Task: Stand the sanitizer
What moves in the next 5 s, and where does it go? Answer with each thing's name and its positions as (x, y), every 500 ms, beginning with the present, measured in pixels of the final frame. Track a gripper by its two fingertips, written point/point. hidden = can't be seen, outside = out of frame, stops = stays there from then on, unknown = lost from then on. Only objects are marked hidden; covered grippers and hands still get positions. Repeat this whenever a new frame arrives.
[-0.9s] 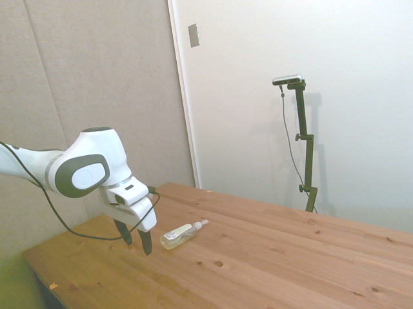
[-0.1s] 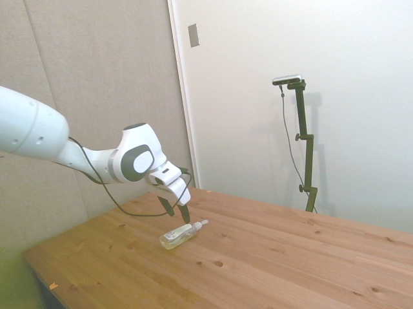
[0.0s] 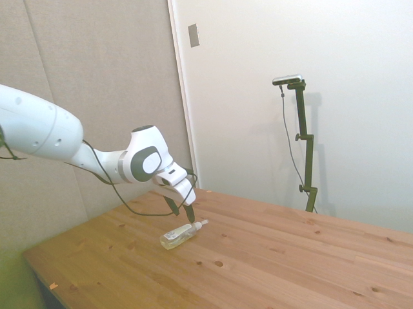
clear sanitizer pump bottle: (181, 235) (181, 235) (181, 235) (181, 235) (181, 235) (182, 235) (183, 234) (198, 216) (216, 206) stops
gripper: (191, 219)/(178, 213) (206, 220)/(194, 214) (208, 226)/(196, 219) (209, 228)/(197, 221) (210, 228)/(199, 222) (208, 227)/(203, 224) (206, 225)/(205, 224) (216, 197)/(215, 196) (225, 185)/(224, 184) (221, 184)/(220, 183) (216, 189)/(214, 186)

